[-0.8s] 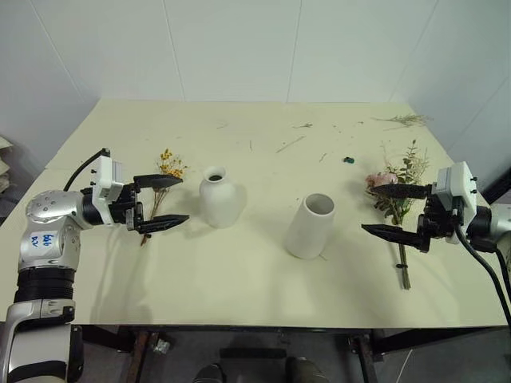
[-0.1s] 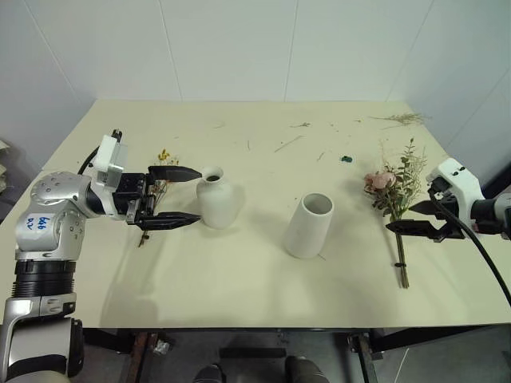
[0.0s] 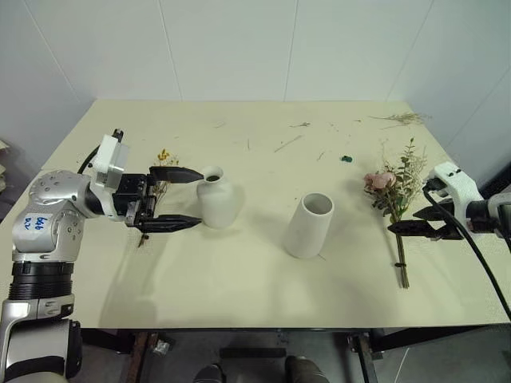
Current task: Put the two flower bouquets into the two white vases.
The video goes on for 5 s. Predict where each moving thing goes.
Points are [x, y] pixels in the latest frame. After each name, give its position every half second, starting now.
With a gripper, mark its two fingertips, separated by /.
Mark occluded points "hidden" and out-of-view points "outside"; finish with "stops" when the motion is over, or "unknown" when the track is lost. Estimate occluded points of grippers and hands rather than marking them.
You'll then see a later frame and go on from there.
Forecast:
pink rose bouquet: [396, 199] [395, 198] [385, 192] [447, 44] [407, 58] [374, 88] [355, 118] [351, 126] [362, 131] stops
left gripper: [204, 177]/[202, 220] [199, 182]/[198, 232] [202, 180]/[200, 231] [208, 172]/[208, 213] [214, 171]/[214, 211] [214, 168]/[215, 208] [188, 164]/[197, 199] [147, 172]/[168, 191] [150, 211]/[157, 215] [152, 225]/[157, 229] [154, 220]/[157, 226]
right gripper: [412, 215]/[387, 228] [398, 216]/[385, 226] [390, 219]/[386, 224] [410, 90]/[402, 94] [363, 111]/[355, 116] [339, 138]/[322, 147] [349, 166]/[330, 191] [377, 184]/[364, 223] [371, 169]/[371, 227] [347, 181]/[346, 237] [346, 176]/[345, 231]

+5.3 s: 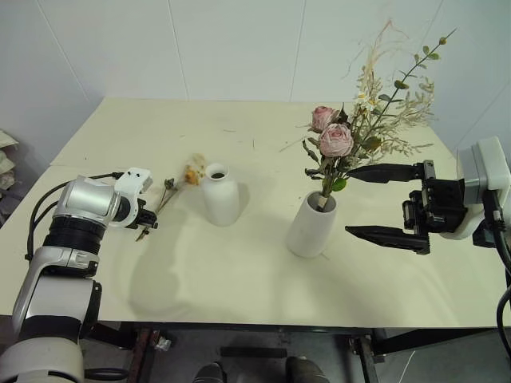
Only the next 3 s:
yellow dried flower bouquet: [176, 190] [172, 139] [170, 49] [202, 55] [198, 65] [202, 89] [213, 152]
left gripper: [155, 217]/[157, 224] [165, 181]/[168, 183] [190, 113]/[195, 115] [214, 121]/[221, 124] [212, 131]/[218, 133] [209, 146]/[216, 151] [193, 156]/[208, 176]
right gripper: [345, 173]/[345, 228] [352, 169]/[347, 222] [358, 167]/[348, 216] [357, 164]/[343, 212] stops

